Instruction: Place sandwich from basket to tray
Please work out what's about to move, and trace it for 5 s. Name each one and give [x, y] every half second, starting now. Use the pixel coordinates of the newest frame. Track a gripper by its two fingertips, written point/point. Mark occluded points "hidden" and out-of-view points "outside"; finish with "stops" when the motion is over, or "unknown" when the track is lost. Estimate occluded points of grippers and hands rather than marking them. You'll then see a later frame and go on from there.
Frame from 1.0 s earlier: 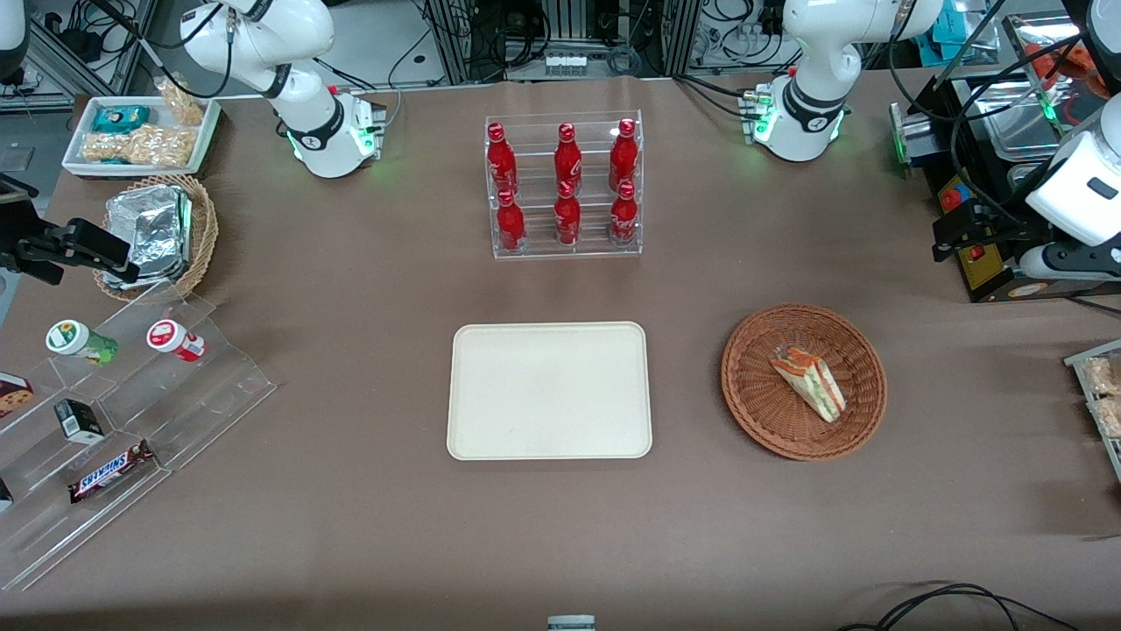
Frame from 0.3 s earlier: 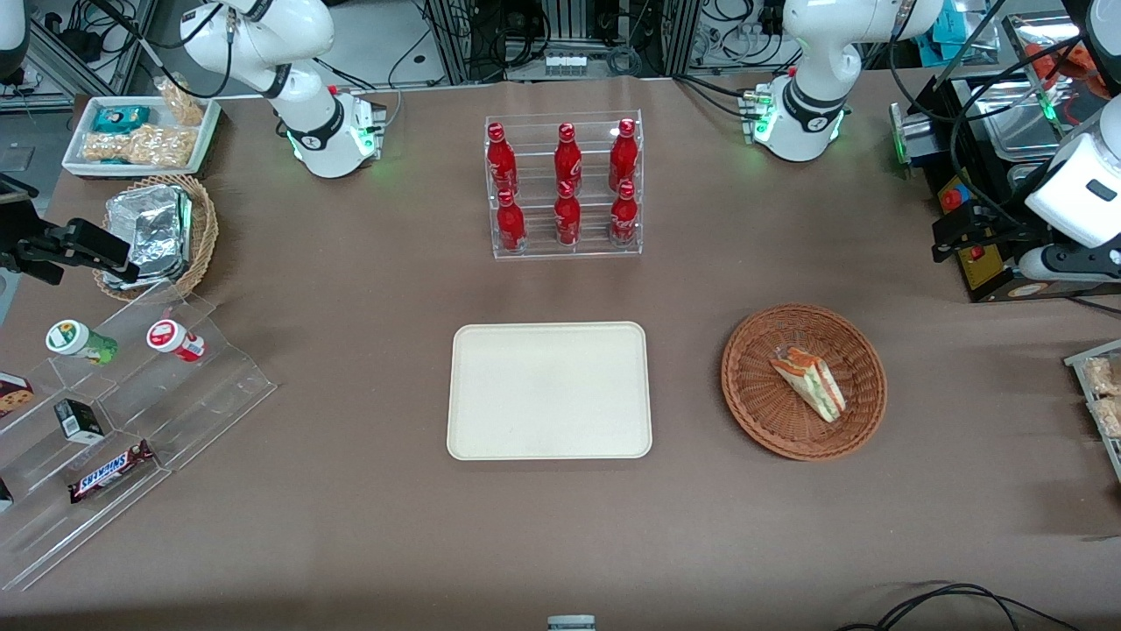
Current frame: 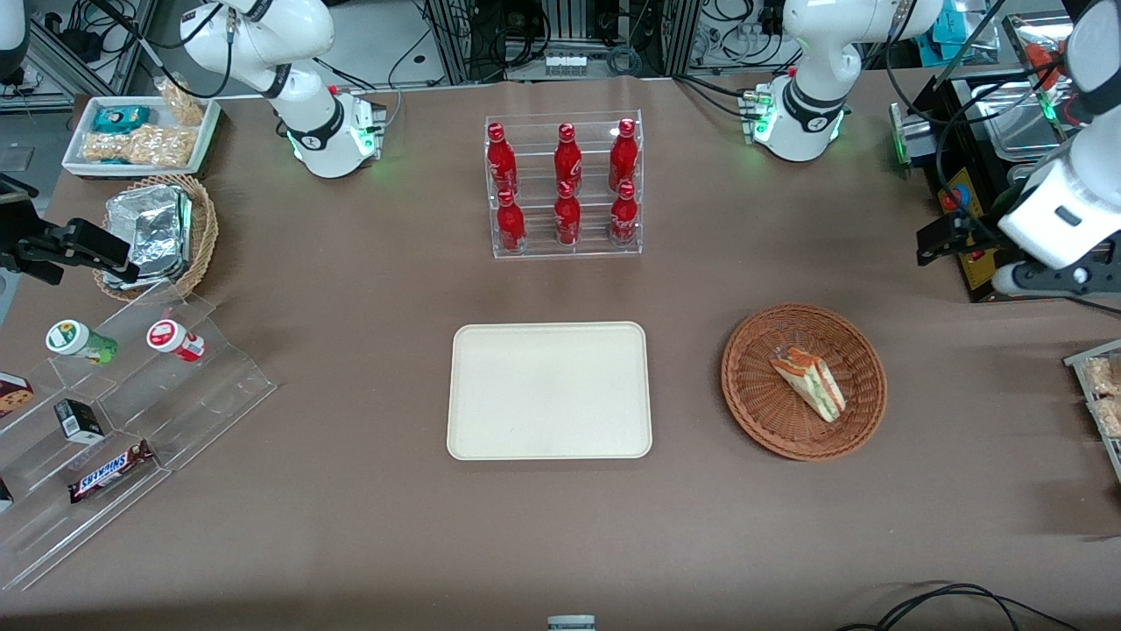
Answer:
wrapped triangular sandwich: [809, 382] [809, 382] [809, 382] [809, 382] [805, 383] [750, 394] [695, 405] [608, 415] [546, 402] stops
gripper: [922, 260]/[992, 261] [874, 324]/[934, 318] [827, 382]/[869, 350] [799, 390]/[831, 355] [795, 382]/[817, 357] [812, 372]/[819, 364] [727, 370]/[734, 366] [603, 388]/[610, 387] [545, 374]/[552, 374] [544, 371]/[551, 371] [533, 374]/[554, 371]

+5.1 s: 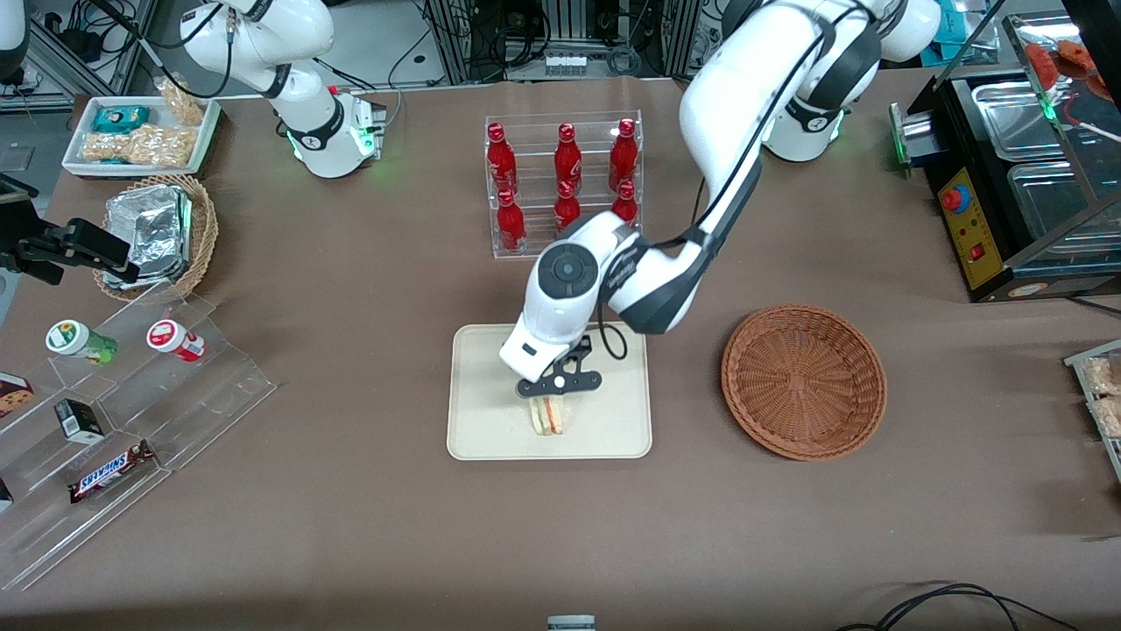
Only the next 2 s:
gripper: [528, 369]/[558, 365] [565, 341]/[622, 331] [689, 353]/[744, 334] [818, 297]/[882, 285] [902, 248]/[970, 241]

